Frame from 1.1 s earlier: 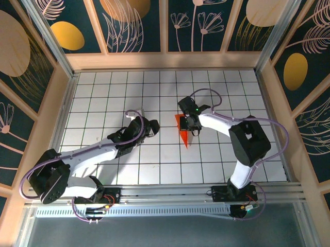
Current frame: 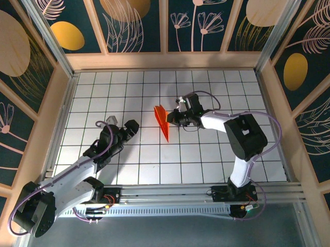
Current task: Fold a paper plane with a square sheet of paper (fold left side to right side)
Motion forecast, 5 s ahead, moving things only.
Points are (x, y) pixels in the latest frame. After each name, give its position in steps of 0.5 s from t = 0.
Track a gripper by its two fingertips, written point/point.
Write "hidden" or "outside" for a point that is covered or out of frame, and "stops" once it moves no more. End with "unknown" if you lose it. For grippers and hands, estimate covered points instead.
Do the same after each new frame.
orange paper plane: (163, 121) (167, 122) (170, 123) (171, 123) (170, 123) (169, 123) (169, 123) (169, 123) (169, 123) (169, 123) (172, 108)
robot's left gripper: (127, 131)/(136, 123) (129, 133)/(138, 124) (132, 134)/(141, 126) (133, 133)/(142, 125) (134, 134)/(144, 126) (134, 134)/(144, 126) (134, 133)/(144, 125) (134, 133)/(144, 125) (134, 133)/(144, 125) (133, 132)/(143, 124) (128, 134)/(140, 126)
robot's right gripper: (166, 120)/(166, 120) (169, 120)/(170, 121) (173, 123)/(176, 124) (174, 123)/(178, 124) (173, 121)/(178, 122) (170, 119)/(177, 119) (167, 126)/(173, 125) (167, 128)/(172, 127) (168, 129)/(172, 128) (168, 131)/(170, 131) (170, 119)/(170, 119)

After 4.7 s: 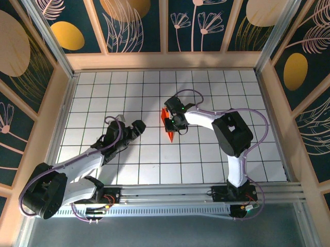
orange paper plane: (169, 122) (174, 98) (181, 99) (183, 101) stops
robot's left gripper: (133, 132)/(143, 124) (124, 134)/(137, 127) (121, 136)/(134, 128) (121, 136)/(134, 129) (121, 137)/(135, 130) (121, 137)/(135, 130) (121, 138)/(135, 130) (122, 134)/(136, 127) (116, 123)/(131, 116) (88, 111)/(106, 102) (83, 114)/(101, 109)
robot's right gripper: (169, 130)/(169, 130) (175, 105)/(175, 105) (184, 104)/(184, 104) (185, 108)/(185, 108) (185, 108)/(185, 108) (183, 108)/(187, 108) (182, 109)/(188, 108) (181, 108)/(188, 108) (185, 105)/(197, 104) (223, 102)/(240, 108) (232, 115)/(249, 122)

